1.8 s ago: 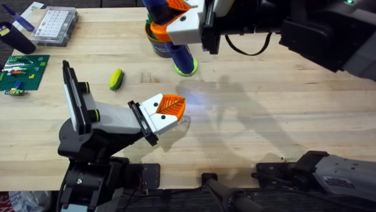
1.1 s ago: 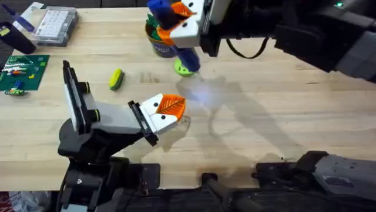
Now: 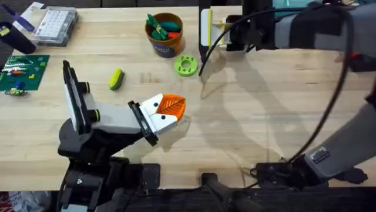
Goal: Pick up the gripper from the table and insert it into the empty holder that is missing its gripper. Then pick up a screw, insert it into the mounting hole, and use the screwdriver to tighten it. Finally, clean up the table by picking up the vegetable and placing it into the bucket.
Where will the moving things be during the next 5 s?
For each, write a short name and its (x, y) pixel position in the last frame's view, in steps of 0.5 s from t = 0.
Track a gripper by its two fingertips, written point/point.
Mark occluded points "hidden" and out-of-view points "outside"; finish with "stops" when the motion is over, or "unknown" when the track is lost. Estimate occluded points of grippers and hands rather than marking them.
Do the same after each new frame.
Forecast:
left gripper: (184, 98)/(186, 100) (184, 98)/(186, 100) (184, 98)/(186, 100) (184, 98)/(186, 100) (184, 98)/(186, 100) (182, 94)/(183, 96) (173, 90)/(175, 91) (141, 63)/(145, 65) (125, 49)/(142, 48) (114, 59)/(141, 63) (105, 70)/(138, 76)
right gripper: (221, 45)/(222, 28) (220, 44)/(221, 28) (221, 45)/(222, 26) (218, 48)/(227, 18) (223, 44)/(237, 14) (243, 42)/(261, 13) (258, 34)/(286, 10) (270, 34)/(308, 11) (283, 35)/(323, 12) stops

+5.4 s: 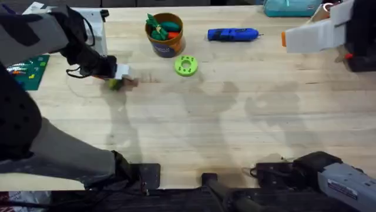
yellow and green toy corn: (116, 79) (114, 58) (128, 16) (158, 6) (170, 21) stops
left gripper: (103, 78)/(133, 82) (107, 57)/(121, 59) (106, 23)/(120, 25) outside (163, 18)/(178, 19) outside (79, 0)/(119, 3) (79, 0)/(120, 3) (79, 0)/(123, 5) (78, 2)/(125, 12) (77, 17)/(123, 24)
right gripper: (283, 35)/(323, 12) (283, 35)/(323, 12) (283, 35)/(323, 12) (283, 35)/(323, 12) (283, 35)/(323, 12) (283, 35)/(323, 12) (283, 35)/(323, 12) (283, 35)/(323, 12) (282, 36)/(324, 14) (282, 39)/(325, 21) (284, 46)/(325, 35)

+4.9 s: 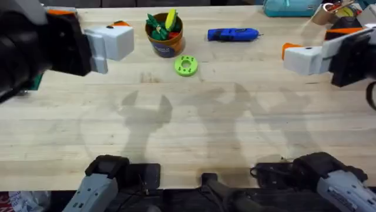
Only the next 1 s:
left gripper: (75, 12)/(122, 21) (83, 33)/(127, 36) (92, 47)/(130, 48)
right gripper: (284, 44)/(325, 33) (284, 52)/(323, 44) (283, 60)/(318, 55)

